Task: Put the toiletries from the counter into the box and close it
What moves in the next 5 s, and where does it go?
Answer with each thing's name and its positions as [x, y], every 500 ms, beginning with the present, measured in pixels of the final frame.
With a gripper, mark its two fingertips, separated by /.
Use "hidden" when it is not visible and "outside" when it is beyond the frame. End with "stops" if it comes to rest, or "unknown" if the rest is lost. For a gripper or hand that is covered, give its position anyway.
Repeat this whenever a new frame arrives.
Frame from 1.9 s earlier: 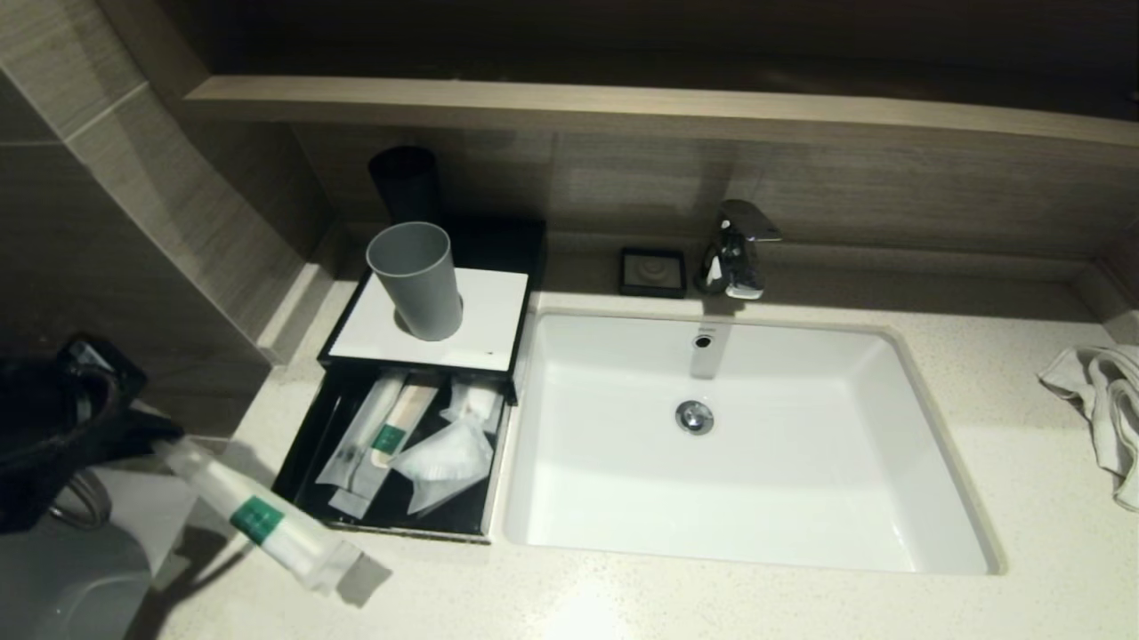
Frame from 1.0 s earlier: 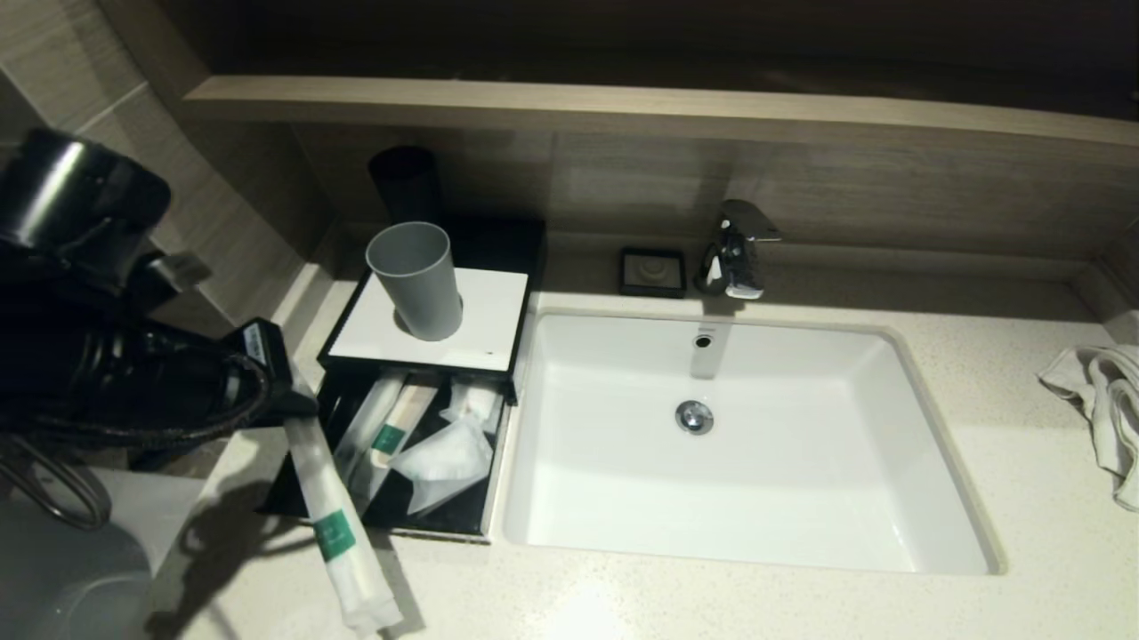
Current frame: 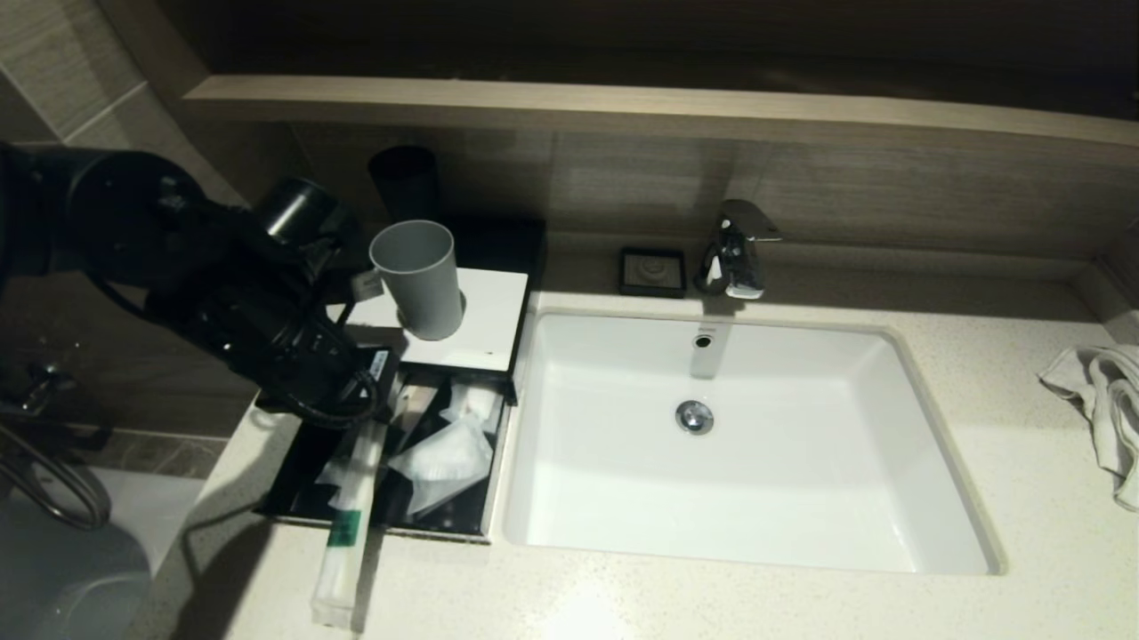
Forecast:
white toiletry packet with green label: [352, 505] [358, 508] [363, 510] [344, 516] [330, 522] [330, 517] [347, 513] [362, 511] stops
robot's left gripper: [380, 417]/[382, 417] [396, 418]/[398, 418] [393, 423]/[395, 423] [379, 421]/[381, 421] [361, 429]/[363, 429] [364, 422]/[366, 422] [356, 422]/[383, 423] [336, 420]/[404, 422] [310, 400]/[397, 397] [265, 428]/[341, 413] [291, 553]/[294, 553]

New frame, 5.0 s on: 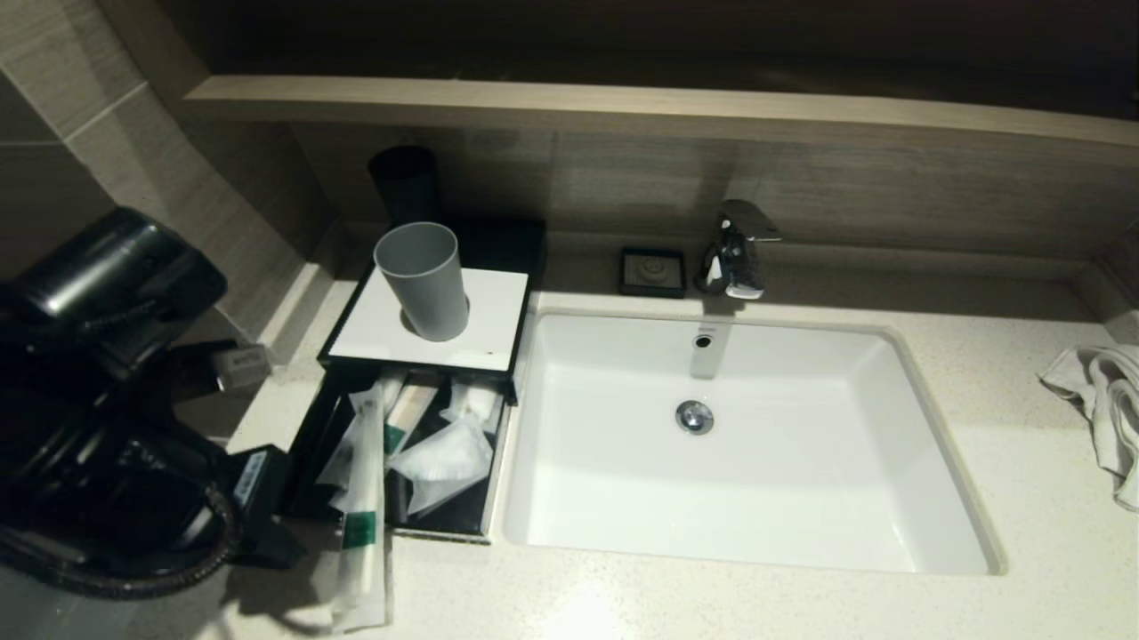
robot's left gripper: [291, 553]/[294, 553] [310, 578]/[314, 577] [315, 589]/[318, 588] [329, 614]/[332, 613] [327, 628]/[330, 628] outside outside outside outside outside [361, 616]/[364, 616]

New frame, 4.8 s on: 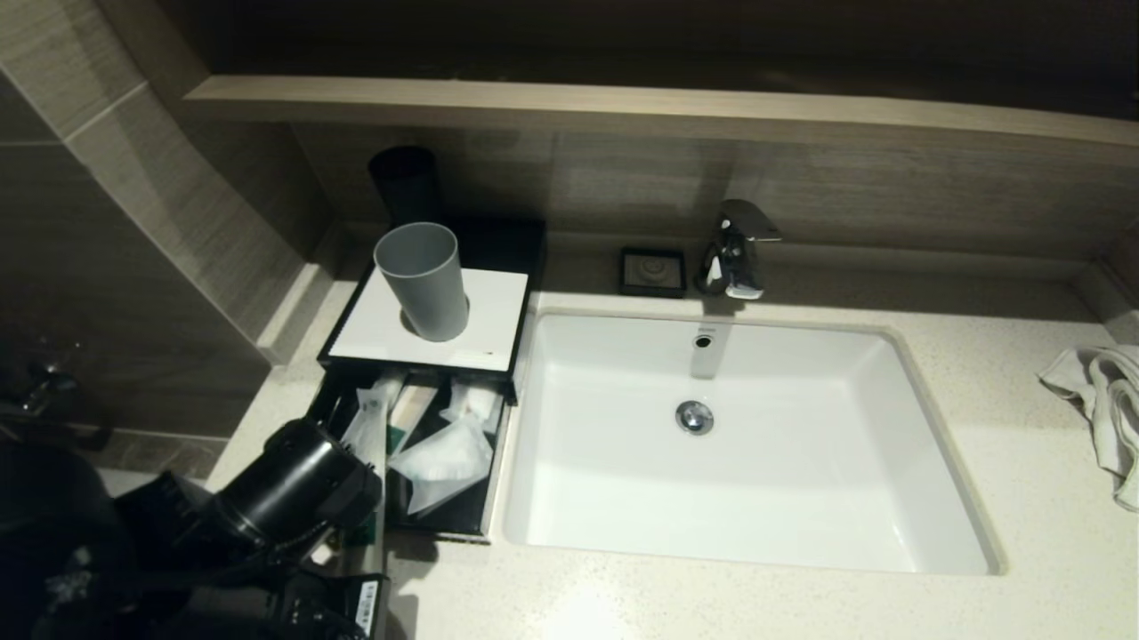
white toiletry packet with green label: [365, 508] [370, 487] [375, 466] [379, 450] [380, 447] stops
robot's left gripper: [360, 632]/[363, 632] [367, 592]/[370, 591] [364, 564]/[366, 564] [369, 536]/[371, 536] [376, 525]/[379, 524] [374, 506]/[376, 505] [371, 486]/[374, 485] [355, 457]/[358, 457] [309, 490]/[312, 489] [274, 564]/[277, 564] [272, 583]/[275, 583]

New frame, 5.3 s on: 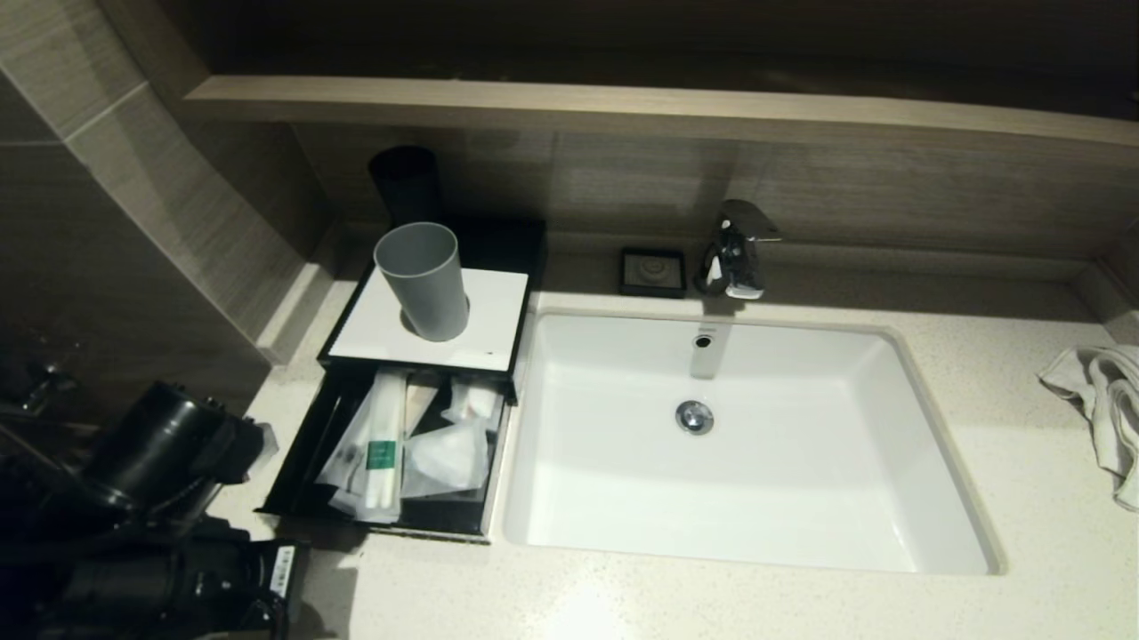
white toiletry packet with green label: [383, 439] [383, 439] [388, 425] [397, 397] [407, 376] [413, 357] hidden hidden hidden hidden hidden
black amenity box drawer: [393, 452] [393, 452] [396, 439] [405, 410] [412, 388] [419, 369] [423, 356] [427, 344] stops
robot's left gripper: [286, 579]/[289, 579] [311, 551]/[314, 550] [320, 509]/[323, 509] [335, 477]/[338, 477] [351, 451]/[353, 450] [360, 429]/[363, 428] [373, 408]/[375, 408] [377, 390]/[379, 390] [377, 385]/[379, 384] [359, 406]/[361, 406] [357, 396]/[359, 395]

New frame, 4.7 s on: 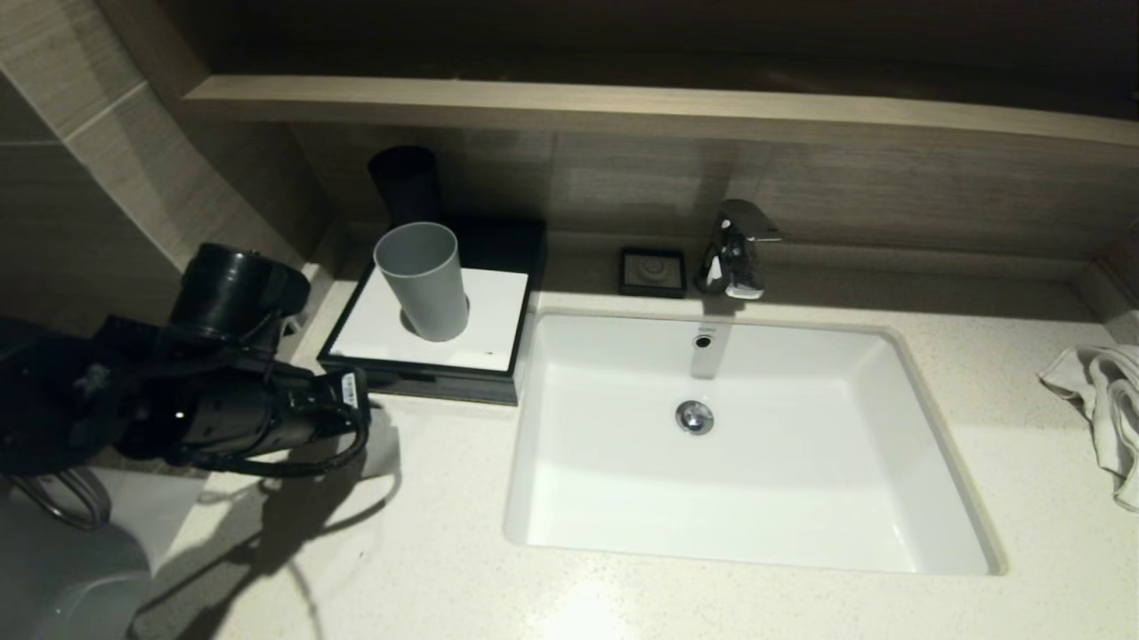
grey cup: [424, 279] [424, 279] [424, 279] [424, 279] [424, 279] [426, 279] [428, 279] [429, 279] [432, 277] [434, 259] [447, 247]
robot's left gripper: [349, 413]/[351, 413] [365, 361]/[367, 361] [367, 323]/[414, 323] [375, 312]/[446, 315] [394, 303]/[471, 308] [409, 296]/[489, 311] [412, 301]/[491, 319] [409, 294]/[489, 311] [424, 298]/[474, 308] [427, 280]/[476, 289] [438, 265]/[486, 274]

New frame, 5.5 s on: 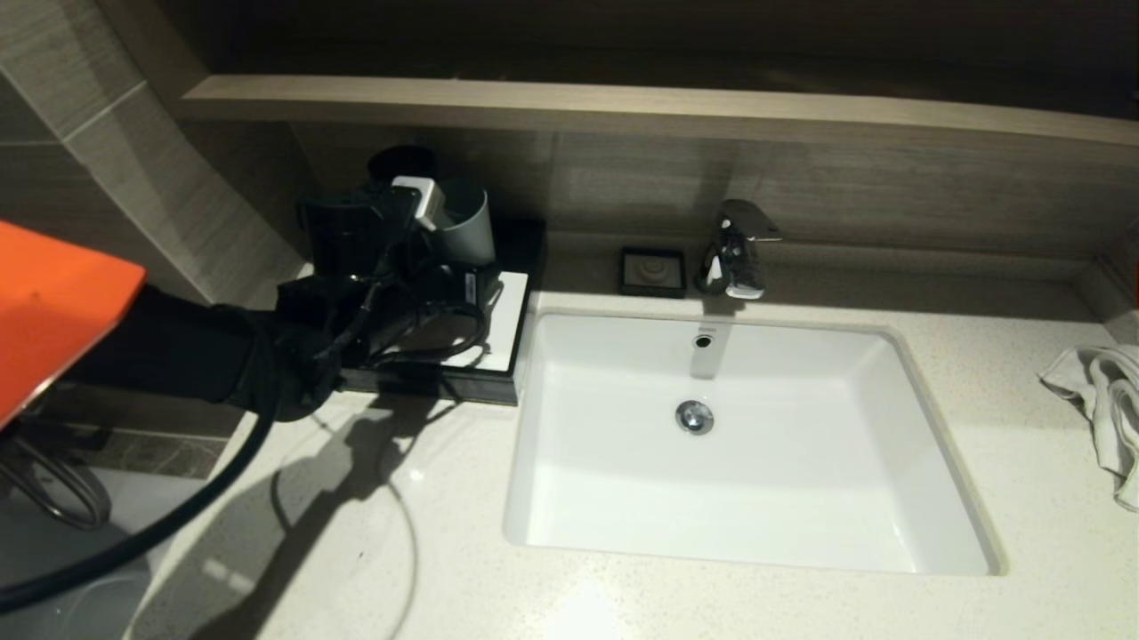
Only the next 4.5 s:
grey cup: [459, 236] [471, 226] [479, 219] [485, 212] [490, 210] stops
robot's left gripper: [449, 255]/[496, 263] [459, 245]/[504, 253] [468, 240]/[513, 247] [474, 230]/[517, 236] [479, 228]/[522, 235] [480, 228]/[523, 235] [475, 224]/[530, 234] [465, 215]/[532, 227] [448, 225]/[522, 238] [443, 238]/[493, 246]

